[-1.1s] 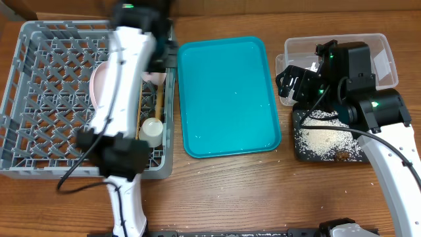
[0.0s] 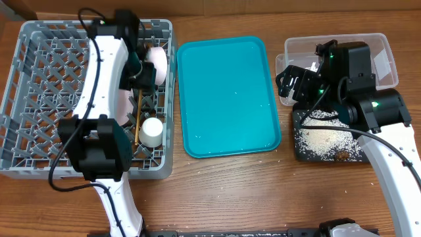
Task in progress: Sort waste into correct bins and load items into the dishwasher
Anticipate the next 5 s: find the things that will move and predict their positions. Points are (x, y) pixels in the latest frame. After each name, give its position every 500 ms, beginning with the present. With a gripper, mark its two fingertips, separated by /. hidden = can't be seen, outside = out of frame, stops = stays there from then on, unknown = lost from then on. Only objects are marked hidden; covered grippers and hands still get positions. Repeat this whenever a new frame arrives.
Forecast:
robot's left gripper: (132, 88)/(151, 89) (132, 54)/(175, 58) (132, 54)/(175, 58) (132, 54)/(175, 58) (132, 54)/(175, 58) (132, 54)/(175, 58) (132, 54)/(175, 58) (128, 51)/(172, 55) (81, 62)/(126, 59) (109, 122)/(147, 123) (119, 138)/(155, 142)
robot's right gripper: (276, 80)/(308, 89) (276, 80)/(308, 89) (290, 67)/(325, 73) (335, 91)/(373, 98) (319, 127)/(353, 130) (317, 131)/(351, 134) stops

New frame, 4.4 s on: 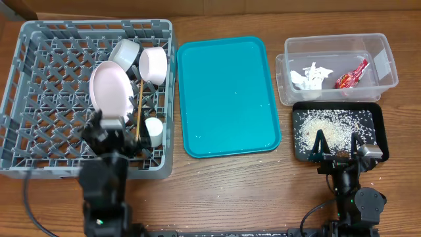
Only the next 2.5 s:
robot's left gripper: (105, 114)/(143, 115) (117, 135)/(153, 138) stops

